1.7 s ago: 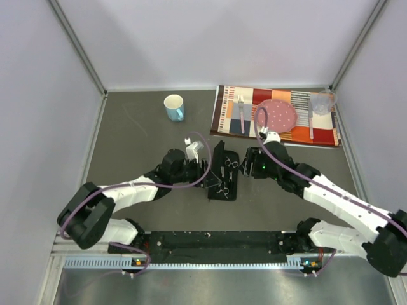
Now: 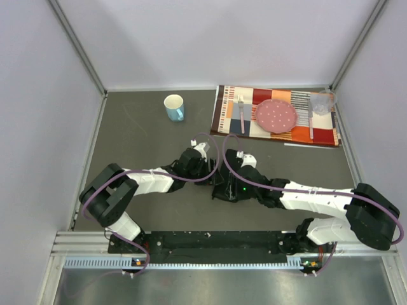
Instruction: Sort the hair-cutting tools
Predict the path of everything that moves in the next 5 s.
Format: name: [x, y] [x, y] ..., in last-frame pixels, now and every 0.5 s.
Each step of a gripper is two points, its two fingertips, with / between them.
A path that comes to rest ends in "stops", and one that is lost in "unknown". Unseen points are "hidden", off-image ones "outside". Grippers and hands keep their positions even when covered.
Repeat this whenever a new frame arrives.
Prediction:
black zippered scissor case: [228, 175] [230, 175] [232, 175] [232, 175] [233, 175] [233, 174] [236, 173] [238, 171] [240, 169] stops
robot's left gripper: [212, 181]/[223, 181] [217, 185]/[226, 183] [218, 187]/[224, 185] [219, 188]/[224, 186] [219, 188]/[224, 187] [219, 187]/[225, 185] [219, 192]/[232, 188] [221, 193]/[235, 188] [236, 190]/[239, 189] [237, 188]/[241, 187] [237, 185]/[240, 184]
robot's right gripper: [226, 192]/[235, 191] [215, 207]/[225, 207] [212, 201]/[220, 203] [216, 200]/[219, 201] [216, 198]/[218, 200] [217, 198]/[217, 198] [226, 196]/[226, 196] [228, 194]/[228, 194] [228, 198]/[228, 198] [230, 204]/[230, 204] [238, 213]/[240, 213]

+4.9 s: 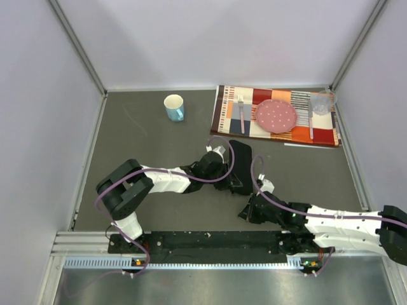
robot's left gripper: [237, 185]/[240, 184] [237, 185]/[241, 184] [237, 185]/[240, 184] [237, 185]/[241, 184] [229, 183]/[246, 180] [235, 179]/[242, 178] [236, 178]/[241, 177] [235, 178]/[240, 177] [234, 176]/[239, 174] stops
robot's right gripper: [239, 214]/[239, 214] [230, 198]/[238, 200] [229, 190]/[233, 191] [231, 191]/[231, 191] [232, 192]/[232, 192] [234, 198]/[234, 198] [236, 199]/[236, 199] [236, 202]/[236, 202] [242, 222]/[242, 222] [232, 208]/[240, 210] [228, 195]/[235, 198]

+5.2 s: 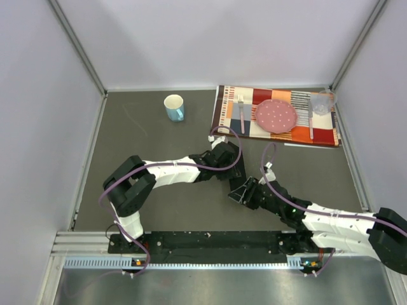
black zippered scissor case: [237, 169] [237, 169] [237, 169] [237, 170] [238, 170] [238, 170] [235, 169] [230, 166] [228, 162] [224, 170] [219, 188]
robot's left gripper: [234, 175]/[239, 174] [234, 175]/[239, 174] [234, 174]/[239, 173] [234, 175]/[239, 174] [234, 175]/[239, 174] [234, 175]/[239, 174] [232, 175]/[236, 174] [227, 171]/[231, 170] [224, 169]/[228, 168] [225, 177]/[228, 178] [214, 202]/[217, 204]
robot's right gripper: [229, 193]/[234, 196] [230, 193]/[231, 193] [234, 195]/[234, 195] [236, 200]/[236, 200] [236, 202]/[236, 202] [242, 204]/[242, 204] [243, 203]/[243, 203] [240, 198]/[240, 198] [241, 190]/[241, 190] [244, 179]/[244, 179] [244, 166]/[244, 166]

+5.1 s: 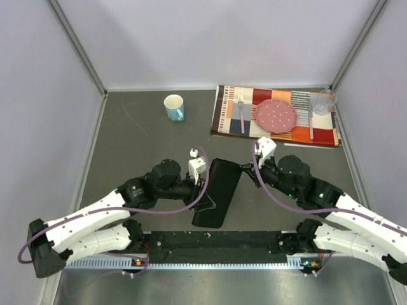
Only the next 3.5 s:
black zippered scissor case: [218, 193] [224, 198] [233, 202] [225, 194] [209, 171] [197, 172] stops
robot's left gripper: [213, 203]/[215, 207] [220, 208]/[222, 212] [226, 210]/[229, 214] [215, 197]/[218, 199] [204, 177]/[210, 178] [180, 170]/[199, 171] [158, 160]/[181, 159] [139, 154]/[164, 155]
robot's right gripper: [244, 164]/[244, 164] [247, 162]/[247, 162] [244, 165]/[244, 165] [256, 156]/[278, 139] [271, 154]/[298, 150] [270, 159]/[296, 155] [273, 160]/[299, 157] [291, 153]/[319, 153]

